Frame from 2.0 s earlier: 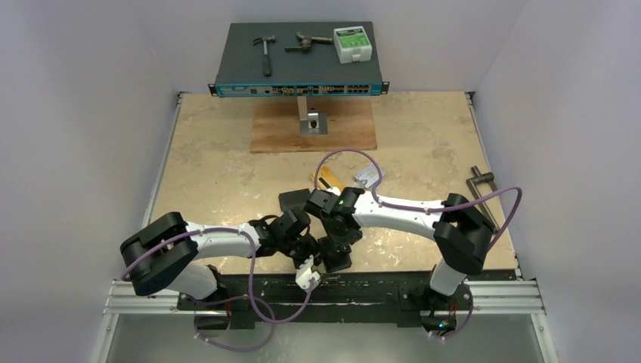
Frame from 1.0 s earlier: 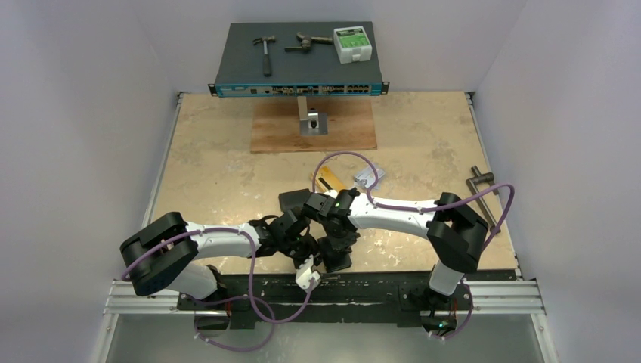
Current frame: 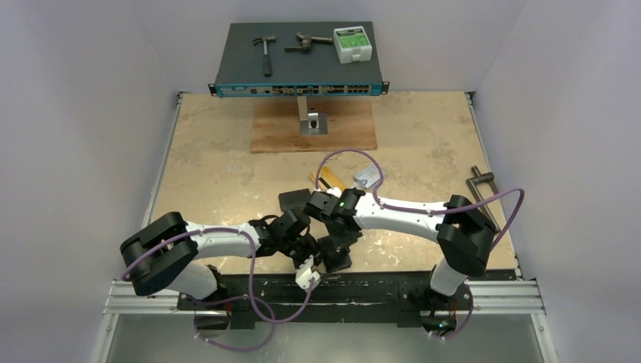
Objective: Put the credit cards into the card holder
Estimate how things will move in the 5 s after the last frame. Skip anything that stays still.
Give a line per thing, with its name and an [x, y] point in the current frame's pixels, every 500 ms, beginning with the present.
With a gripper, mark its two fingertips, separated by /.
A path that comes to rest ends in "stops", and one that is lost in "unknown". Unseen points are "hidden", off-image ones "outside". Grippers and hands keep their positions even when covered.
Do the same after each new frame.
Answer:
robot's right gripper: [345, 245]/[346, 245] [338, 250]/[339, 249] [338, 249]/[339, 248] [337, 249]/[339, 248] [332, 250]/[339, 248] [336, 248]/[338, 248] stops

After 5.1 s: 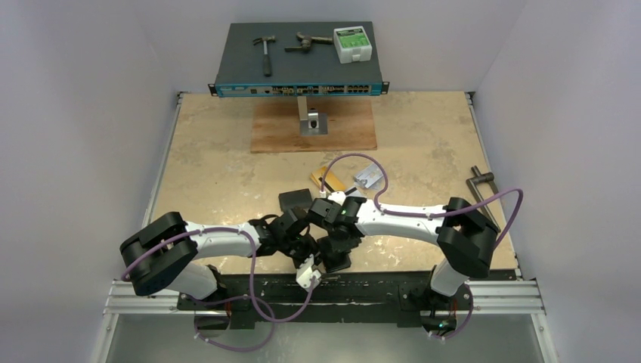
black card holder with snap strap: [335, 253] [336, 252] [337, 251] [337, 251] [337, 251] [337, 251] [337, 251] [337, 251] [338, 250] [348, 249] [351, 249]
robot's left gripper: [324, 256]/[322, 258] [325, 255]/[323, 257] [327, 252]/[325, 254] [327, 252]/[325, 254] [327, 252]/[325, 254] [327, 252]/[325, 254] [327, 252]/[325, 253] [327, 252]/[325, 253] [325, 251]/[323, 253] [303, 228]/[301, 232] [257, 190]/[261, 199]
robot's right gripper: [341, 249]/[346, 247] [343, 250]/[345, 250] [343, 246]/[345, 245] [341, 247]/[342, 247] [340, 248]/[342, 247] [339, 248]/[341, 248] [341, 250]/[342, 250] [340, 254]/[341, 254] [328, 256]/[342, 254] [321, 248]/[351, 245] [345, 172]/[376, 175]

